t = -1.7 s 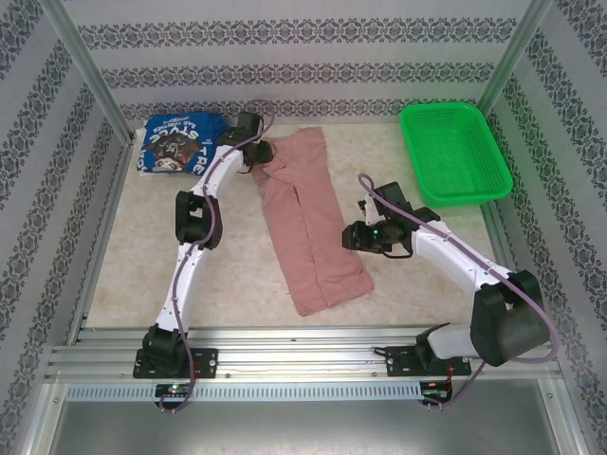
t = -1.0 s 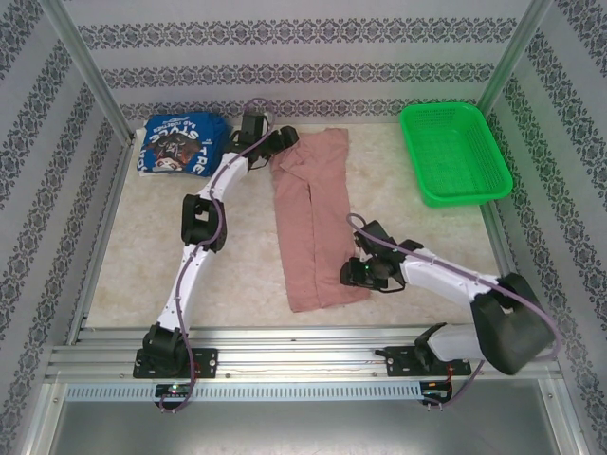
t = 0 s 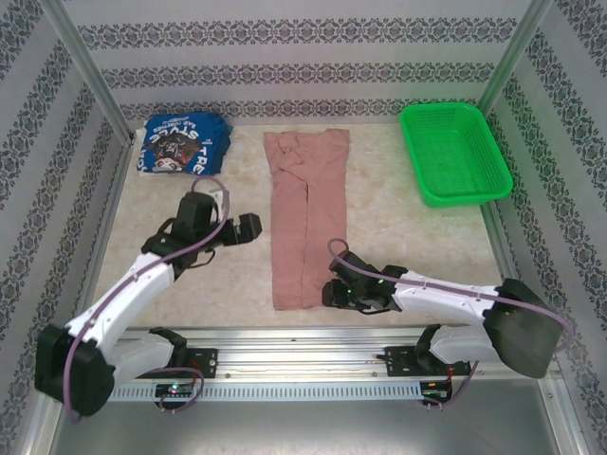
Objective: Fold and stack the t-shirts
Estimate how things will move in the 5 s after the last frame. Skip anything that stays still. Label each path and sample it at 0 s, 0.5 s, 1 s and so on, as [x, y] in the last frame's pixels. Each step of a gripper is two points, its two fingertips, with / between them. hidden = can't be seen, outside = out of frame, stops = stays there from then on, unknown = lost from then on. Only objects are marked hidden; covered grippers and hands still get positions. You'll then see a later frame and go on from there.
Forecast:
pink t-shirt: [308, 218] [308, 218] [308, 218] [308, 218] [308, 218] [308, 216] [308, 213] [308, 199] [307, 189] stops
robot's left gripper: [229, 228]/[258, 223] [252, 283]/[276, 281] [270, 294]/[289, 291] [273, 304]/[286, 302] [277, 302]/[279, 302] [282, 301]/[283, 301] [287, 291]/[288, 291] [274, 255]/[274, 255] [273, 212]/[273, 212] [270, 186]/[270, 186] [272, 183]/[272, 183]
robot's right gripper: [327, 298]/[341, 299] [350, 289]/[365, 293] [344, 297]/[358, 300] [344, 304]/[359, 306] [346, 304]/[358, 305] [351, 303]/[356, 304] [331, 281]/[332, 281] [350, 261]/[351, 261] [346, 215]/[346, 215] [343, 187]/[344, 187] [344, 182]/[345, 183]

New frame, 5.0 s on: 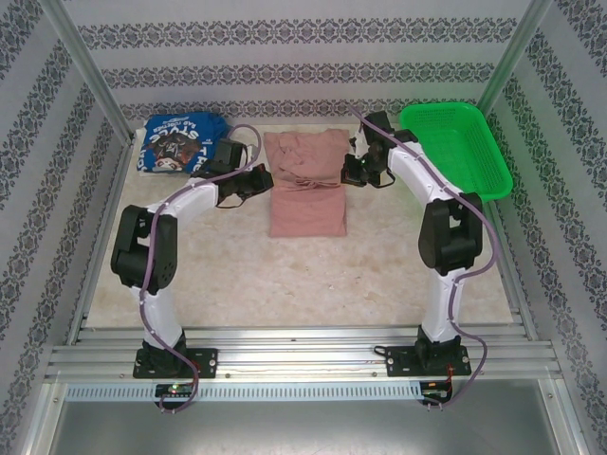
robot's left gripper: [272, 183]/[272, 183] [272, 176]/[275, 175] [255, 154]/[273, 142] [282, 184]/[284, 183] [289, 195]/[291, 194] [292, 184]/[295, 184] [285, 162]/[297, 160] [290, 197]/[296, 196] [292, 220]/[297, 219] [288, 218]/[302, 217] [292, 184]/[307, 181]
robot's right gripper: [344, 182]/[345, 183] [343, 178]/[344, 179] [347, 160]/[357, 165] [329, 190]/[330, 191] [325, 196]/[326, 196] [324, 182]/[325, 182] [327, 172]/[330, 174] [324, 201]/[326, 202] [325, 182]/[327, 184] [322, 163]/[326, 166] [328, 177]/[334, 181]

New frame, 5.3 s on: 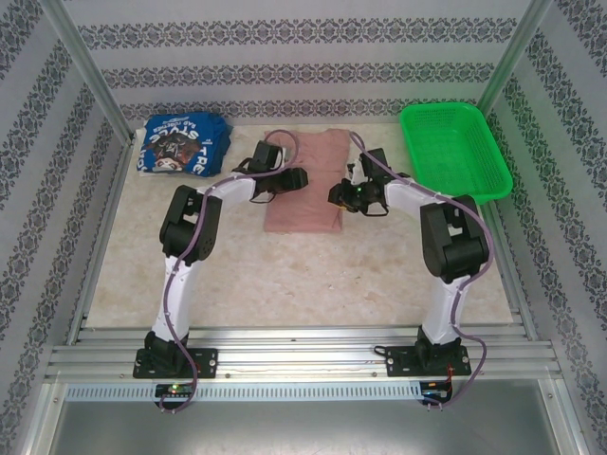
pink t-shirt: [306, 181] [306, 180] [303, 179] [301, 179] [301, 179] [302, 183] [305, 193] [309, 203] [311, 201] [313, 195] [314, 194]
robot's left gripper: [289, 184]/[304, 181] [288, 170]/[303, 164] [259, 166]/[281, 157] [251, 220]/[271, 210] [257, 226]/[274, 218] [264, 229]/[269, 227] [265, 225]/[265, 225] [261, 240]/[262, 240] [269, 206]/[269, 206] [274, 185]/[274, 185] [275, 174]/[275, 173]
robot's right gripper: [329, 200]/[335, 203] [325, 225]/[331, 228] [331, 229]/[343, 234] [325, 227]/[337, 233] [324, 225]/[336, 232] [312, 219]/[318, 222] [322, 219]/[323, 220] [326, 246]/[327, 247] [335, 216]/[336, 216] [339, 199]/[340, 199] [338, 183]/[339, 183]

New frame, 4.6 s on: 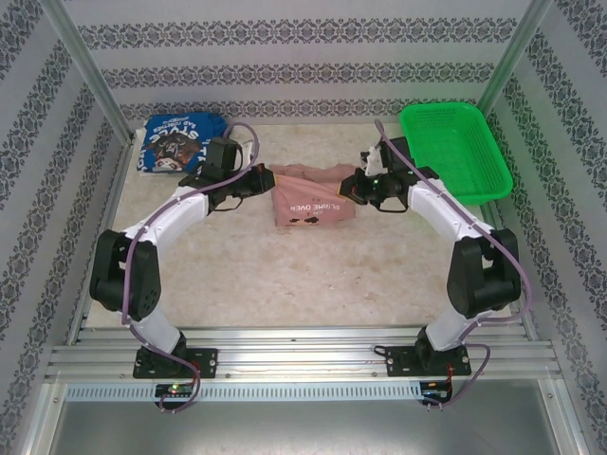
robot's left gripper: [274, 180]/[274, 180] [275, 172]/[275, 172] [278, 171]/[278, 171] [274, 168]/[282, 164] [257, 143]/[276, 135] [269, 178]/[289, 175] [281, 182]/[300, 177] [262, 169]/[284, 162] [264, 196]/[287, 190] [276, 195]/[297, 191] [285, 192]/[290, 191]
robot's right gripper: [340, 193]/[340, 194] [338, 181]/[339, 181] [339, 177]/[340, 178] [338, 172]/[345, 177] [345, 145]/[354, 152] [329, 169]/[332, 173] [335, 157]/[339, 162] [342, 155]/[350, 162] [349, 174]/[358, 181] [353, 177]/[363, 184] [354, 187]/[364, 194]

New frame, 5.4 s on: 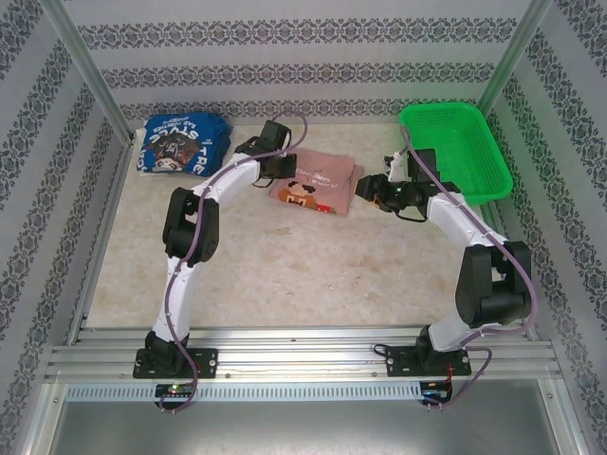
pink t-shirt: [317, 181] [284, 154] [255, 145] [227, 137] [205, 134] [190, 134] [186, 136] stops
robot's left gripper: [287, 170]/[287, 170] [262, 133]/[262, 133] [228, 126]/[228, 126] [204, 116]/[204, 116] [172, 112]/[173, 112] [140, 113]/[140, 113] [157, 129]/[180, 126] [164, 101]/[195, 104] [193, 123]/[218, 128] [191, 130]/[214, 136] [191, 127]/[214, 133]
robot's right gripper: [354, 191]/[364, 197] [355, 193]/[365, 200] [354, 196]/[364, 202] [354, 197]/[364, 203] [354, 200]/[363, 206] [352, 205]/[361, 211] [346, 210]/[356, 216] [347, 214]/[357, 220] [348, 218]/[358, 223] stops

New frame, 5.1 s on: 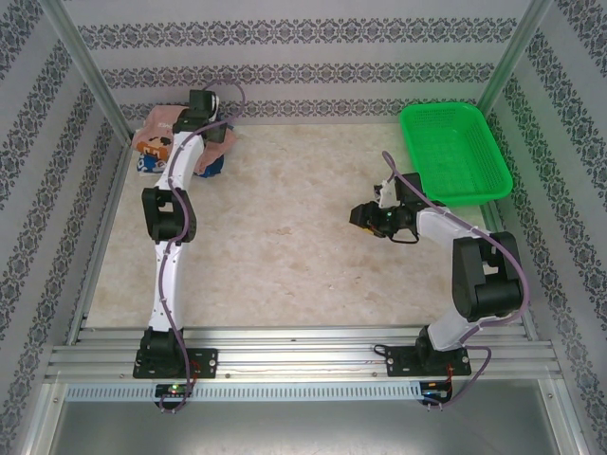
robot's left gripper: [190, 125]/[214, 130] [184, 122]/[207, 125] [193, 124]/[207, 126] [203, 130]/[203, 130] [211, 130]/[212, 131] [220, 132]/[228, 135] [220, 132]/[246, 139] [225, 126]/[229, 126] [231, 143]/[238, 142] [171, 102]/[190, 92] [142, 163]/[174, 152]
robot's right gripper: [349, 220]/[359, 226] [348, 223]/[358, 229] [346, 224]/[355, 230] [344, 224]/[354, 230] [345, 224]/[354, 229] [345, 224]/[354, 229] [345, 224]/[354, 229] [345, 225]/[355, 230] [345, 225]/[355, 230] [346, 228]/[358, 234] [390, 209]/[420, 217]

